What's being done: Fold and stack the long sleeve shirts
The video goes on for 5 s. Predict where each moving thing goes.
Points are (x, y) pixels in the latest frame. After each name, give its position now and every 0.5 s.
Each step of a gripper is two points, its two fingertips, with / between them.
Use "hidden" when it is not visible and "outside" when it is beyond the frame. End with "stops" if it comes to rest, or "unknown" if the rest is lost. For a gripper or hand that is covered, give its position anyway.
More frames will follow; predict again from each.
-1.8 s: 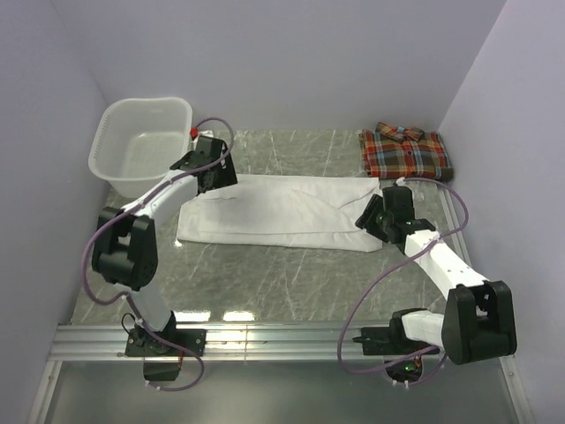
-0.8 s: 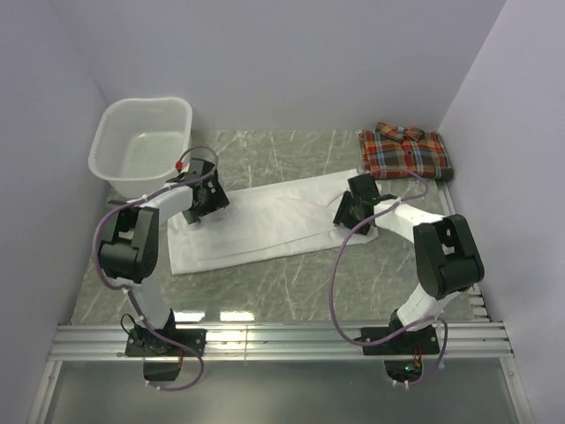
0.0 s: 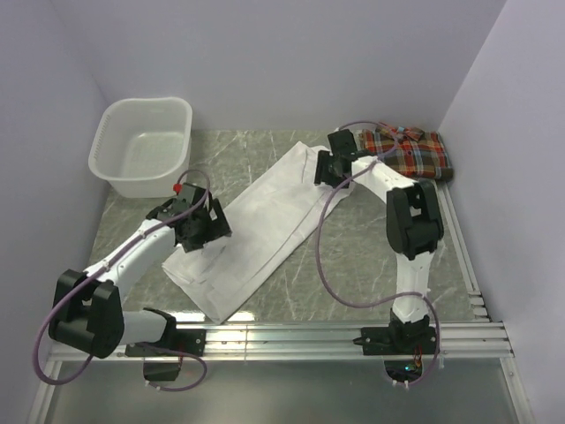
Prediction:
white long sleeve shirt: (258, 230) (258, 230) (258, 230) (262, 228) (283, 219) (293, 221) (295, 222) stops
robot's left gripper: (203, 246)/(229, 234) (218, 214)/(243, 208) (218, 219)/(243, 214) (221, 219)/(245, 212) (248, 223)/(268, 208) (242, 234)/(264, 218) (225, 284)/(250, 274) (233, 300)/(257, 293) (244, 304)/(259, 299) (250, 303)/(250, 303) (252, 293)/(252, 293)
robot's right gripper: (316, 184)/(333, 187) (323, 222)/(334, 228) (316, 218)/(325, 227) (324, 207)/(324, 208) (330, 178)/(330, 178) (334, 182)/(349, 188) (338, 244)/(358, 253) (330, 280)/(347, 289) (319, 288)/(332, 295) (329, 299)/(329, 299) (331, 293)/(331, 293)

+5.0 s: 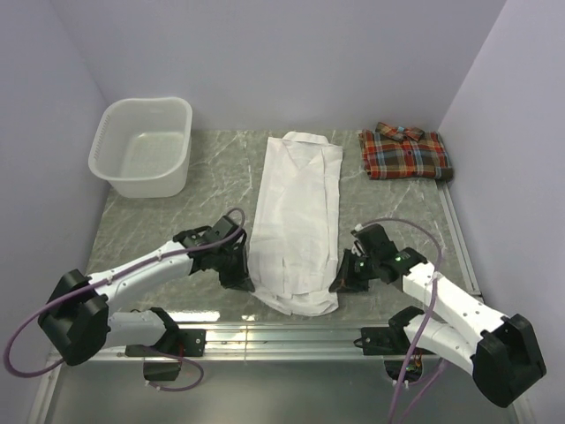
white long sleeve shirt: (298, 223) (298, 195) (297, 185) stops
robot's left gripper: (253, 289)/(253, 289) (256, 224)/(256, 224) (264, 189)/(264, 189) (267, 188)/(268, 188) (251, 184)/(272, 179) (246, 183)/(269, 180) (226, 204)/(250, 201) (229, 207)/(253, 204) (250, 217)/(272, 214) (251, 226)/(272, 223) (251, 229)/(272, 226)
robot's right gripper: (330, 290)/(330, 290) (329, 243)/(329, 243) (324, 212)/(324, 212) (329, 217)/(329, 217) (332, 202)/(343, 207) (316, 196)/(327, 195) (314, 203)/(324, 201) (326, 184)/(343, 183) (335, 190)/(347, 193) (332, 196)/(339, 198) (334, 188)/(334, 188)

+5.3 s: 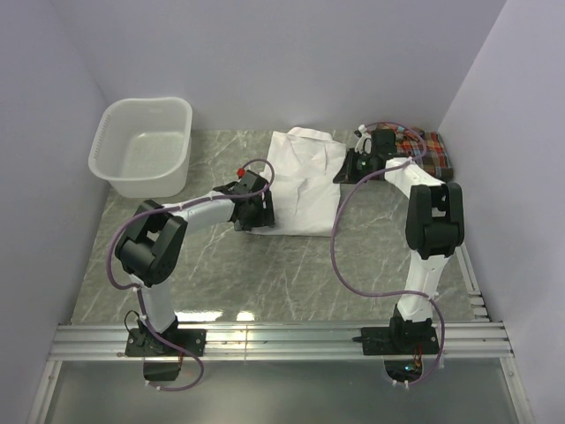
robot's left gripper: (251, 229)/(272, 226) (250, 230)/(273, 226) (260, 204)/(281, 199) (259, 222)/(278, 216) (253, 221)/(272, 212) (266, 184)/(282, 176) (257, 185)/(275, 177) (295, 201)/(316, 201) (299, 211)/(319, 211) stops
robot's right gripper: (334, 181)/(334, 181) (335, 180)/(348, 184) (302, 191)/(312, 197) (309, 225)/(316, 233) (326, 209)/(333, 217) (320, 183)/(326, 192) (335, 184)/(343, 192) (330, 215)/(342, 227) (323, 217)/(333, 228) (317, 217)/(327, 226) (316, 227)/(324, 233)

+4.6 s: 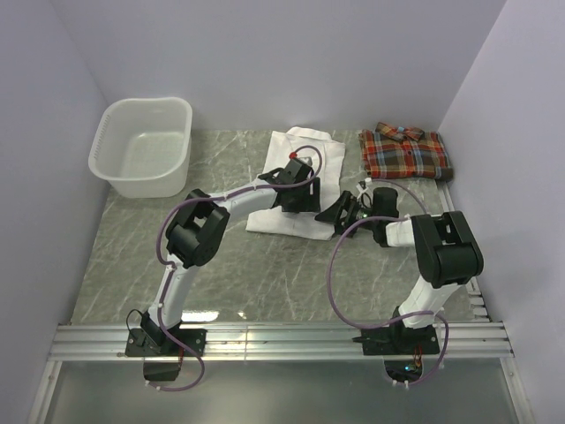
white long sleeve shirt: (297, 185) (297, 185) (299, 186) (299, 186) (300, 186) (303, 187) (304, 189) (306, 204) (307, 213) (307, 213) (295, 218)
robot's left gripper: (300, 211)/(320, 211) (299, 211)/(319, 210) (299, 211)/(319, 210) (290, 188)/(313, 185) (240, 210)/(260, 203) (243, 227)/(260, 219) (260, 235)/(261, 235) (273, 269)/(297, 265) (260, 183)/(282, 178) (254, 187)/(272, 184) (234, 211)/(249, 202)
robot's right gripper: (316, 217)/(325, 226) (316, 231)/(325, 238) (324, 241)/(334, 247) (322, 217)/(328, 222) (325, 222)/(331, 228) (334, 219)/(343, 226) (337, 223)/(347, 229) (345, 219)/(358, 225) (332, 228)/(345, 233) (330, 237)/(342, 242) (331, 218)/(344, 222)

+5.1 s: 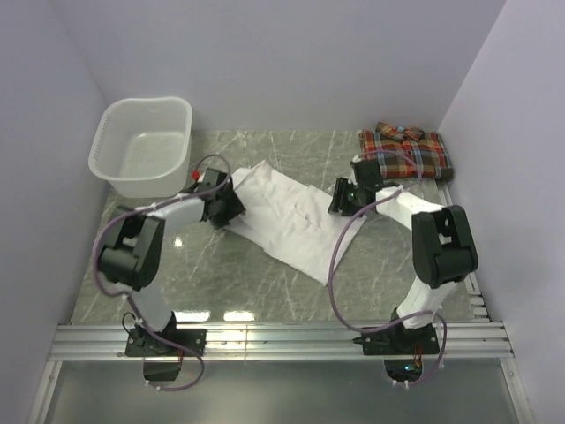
white long sleeve shirt: (291, 219) (273, 233) (272, 233) (270, 230) (267, 229) stops
robot's left gripper: (229, 225)/(244, 215) (227, 243)/(247, 230) (280, 242)/(296, 239) (271, 240)/(288, 235) (261, 202)/(279, 199) (257, 207)/(276, 207) (254, 216)/(272, 216) (254, 216)/(272, 216) (253, 216)/(271, 216) (235, 201)/(258, 197) (282, 217)/(286, 216)
robot's right gripper: (329, 211)/(342, 214) (326, 201)/(339, 204) (324, 246)/(329, 250) (325, 236)/(330, 239) (304, 209)/(318, 208) (287, 217)/(299, 212) (279, 222)/(290, 216) (277, 232)/(282, 228) (282, 228)/(287, 224) (303, 196)/(319, 191) (328, 219)/(342, 222)

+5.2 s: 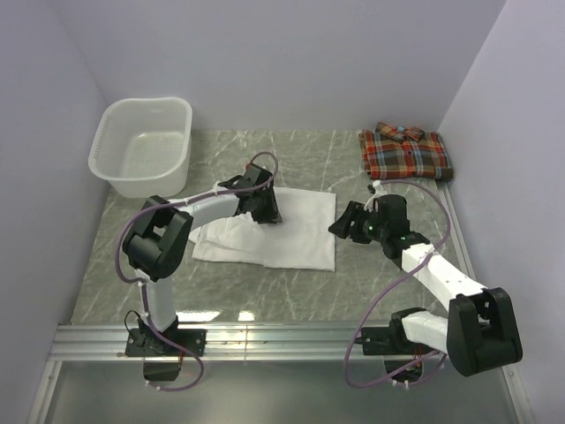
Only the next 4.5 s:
white long sleeve shirt: (265, 228) (252, 227) (252, 227) (252, 227) (252, 227) (252, 227) (256, 229) (263, 231) (278, 226) (296, 220)
robot's left gripper: (276, 221)/(281, 220) (263, 221)/(289, 218) (297, 247)/(319, 258) (310, 255)/(327, 268) (314, 262)/(314, 262) (314, 252)/(314, 252) (317, 255)/(317, 255) (321, 251)/(332, 256) (269, 218)/(295, 220) (218, 235)/(235, 227)
robot's right gripper: (329, 227)/(343, 231) (342, 217)/(363, 224) (378, 216)/(400, 233) (385, 224)/(407, 244) (375, 224)/(396, 241) (337, 227)/(353, 245) (308, 226)/(318, 242) (311, 239)/(311, 239) (325, 226)/(325, 226) (347, 203)/(347, 203)

